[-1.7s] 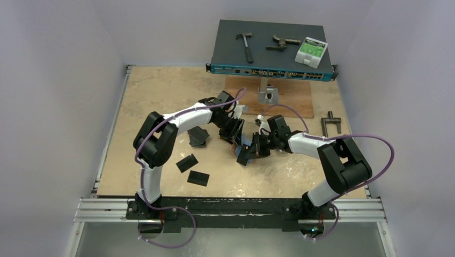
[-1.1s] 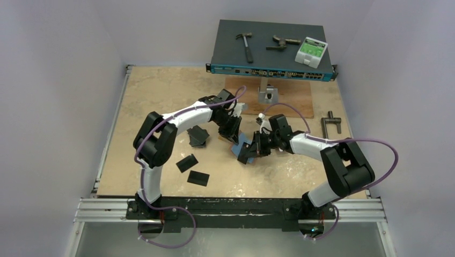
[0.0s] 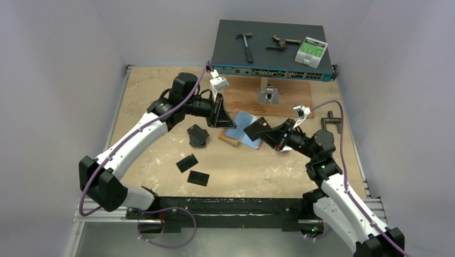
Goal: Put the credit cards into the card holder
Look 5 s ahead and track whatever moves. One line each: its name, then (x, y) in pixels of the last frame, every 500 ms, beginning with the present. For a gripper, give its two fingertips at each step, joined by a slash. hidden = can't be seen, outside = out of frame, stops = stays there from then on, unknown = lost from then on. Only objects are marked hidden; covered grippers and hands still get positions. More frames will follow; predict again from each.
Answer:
black credit card with chip: (257, 128) (259, 130) (256, 129) (255, 129) (254, 129) (249, 131) (248, 130) (248, 130) (249, 129) (251, 126) (251, 125)
robot's right gripper: (256, 133)/(257, 132) (259, 134)/(259, 133) (253, 136)/(253, 135) (254, 131)/(254, 130) (253, 132)/(253, 131) (248, 136)/(248, 135) (248, 134)/(248, 133) (247, 133)/(247, 132) (247, 131)/(248, 130) (252, 128)/(252, 127) (251, 128)/(251, 127)

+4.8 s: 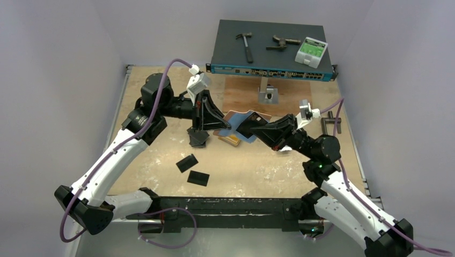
blue and brown card holder: (242, 126) (242, 124) (235, 118) (241, 141) (240, 160) (238, 165) (234, 166) (229, 173) (225, 172) (225, 170) (227, 167)
black credit card with chip: (252, 125) (251, 126) (252, 126) (252, 131) (247, 145) (244, 154) (237, 159) (234, 159) (229, 165) stops
robot's left gripper: (231, 125)/(231, 126) (232, 124)/(232, 125) (224, 115)/(225, 117) (236, 134)/(237, 135) (233, 152)/(233, 153) (228, 159)/(231, 160) (220, 164)/(227, 168) (218, 162)/(228, 173) (215, 144)/(226, 160) (215, 137)/(208, 158) (216, 154)/(210, 160)
robot's right gripper: (250, 128)/(251, 127) (250, 129)/(250, 128) (252, 129)/(252, 128) (252, 134)/(253, 133) (247, 148)/(248, 148) (244, 156)/(245, 156) (237, 161)/(237, 161) (226, 163)/(227, 162) (227, 168)/(228, 168) (230, 166)/(230, 166) (230, 164)/(230, 164)

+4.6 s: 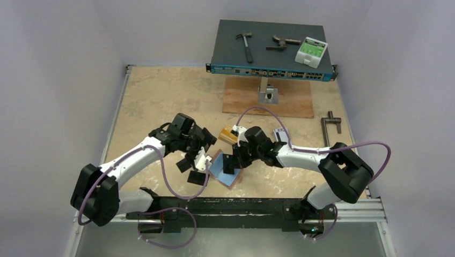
blue and brown card holder: (225, 169) (227, 167) (229, 164) (230, 160) (232, 160) (234, 161) (233, 161) (228, 162) (223, 164) (220, 166) (218, 169)
black credit card with chip: (229, 164) (230, 162) (231, 160) (234, 158) (236, 157) (236, 157) (235, 157) (234, 157) (232, 159) (227, 162) (224, 164)
robot's left gripper: (217, 140)/(206, 157) (213, 160)/(208, 165) (216, 171)/(214, 172) (232, 170)/(226, 174) (229, 163)/(221, 172) (236, 151)/(232, 158) (230, 158)/(226, 163) (224, 163)/(221, 167) (217, 168)/(214, 172) (214, 170)/(211, 174) (215, 166)/(212, 169)

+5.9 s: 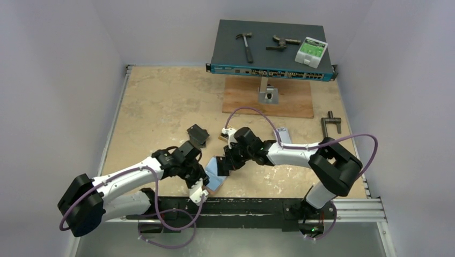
blue and brown card holder: (216, 175) (224, 170) (231, 165) (234, 167) (232, 171) stops
black credit card with chip: (223, 166) (229, 162) (235, 159) (233, 151) (235, 155) (233, 163) (235, 165) (236, 165) (238, 165) (237, 167) (236, 169)
plain black credit card: (198, 178) hidden hidden hidden hidden (213, 163) (213, 163) (213, 163) (213, 163) (215, 163) (218, 163)
robot's left gripper: (209, 179)/(206, 182) (218, 176)/(215, 178) (234, 170)/(231, 171) (231, 171)/(228, 172) (224, 174)/(222, 174) (220, 173)/(219, 173) stops
robot's right gripper: (225, 167)/(226, 167) (240, 162)/(241, 161) (243, 157)/(244, 157) (233, 154)/(234, 153) (235, 157)/(236, 157) (233, 165)/(234, 165) (236, 167)/(237, 167) (236, 168)/(237, 168) (238, 168)/(239, 167) (237, 169)/(238, 169) (236, 172)/(237, 171)

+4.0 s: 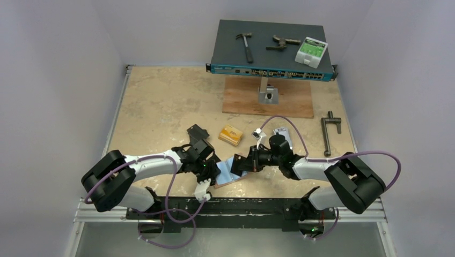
plain black credit card: (213, 163) (215, 163) (218, 163) (218, 163) (220, 162) (220, 162) (220, 162) (222, 163) stops
robot's left gripper: (220, 172)/(219, 173) (220, 172)/(219, 173) (220, 172)/(219, 172) (220, 171)/(219, 172) (220, 169)/(218, 170) (211, 171)/(209, 172) (212, 173)/(210, 173) (212, 174)/(211, 174) (213, 175)/(211, 175) stops

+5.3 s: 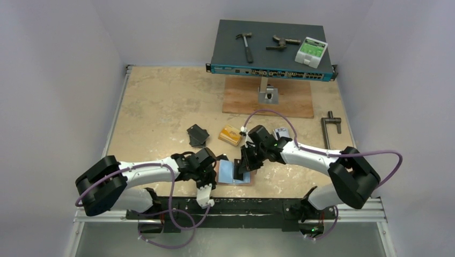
blue and brown card holder: (235, 172) (235, 171) (233, 171) (230, 175) (230, 173) (231, 174) (232, 174) (236, 176) (239, 176) (239, 175) (237, 153)
black credit card with chip: (239, 170) (238, 171) (236, 172) (233, 173) (233, 173) (234, 173) (235, 173) (236, 174) (239, 173) (241, 169) (243, 152)
robot's left gripper: (216, 174)/(215, 174) (213, 175)/(213, 175) (213, 175)/(213, 176) (210, 163)/(208, 164) (213, 154)/(215, 158) (214, 166)/(220, 170) (214, 165)/(219, 168) (222, 166)/(223, 166) (226, 164)/(228, 165) (228, 168)/(229, 169) (228, 149)/(229, 149)
robot's right gripper: (240, 172)/(241, 171) (240, 169)/(241, 168) (236, 174)/(237, 174) (233, 175)/(234, 175) (235, 175)/(236, 175) (235, 175)/(236, 175) (237, 175)/(238, 175) (237, 176)/(238, 176) (240, 175)/(241, 175) (239, 176)/(240, 176) (244, 155)/(245, 155)

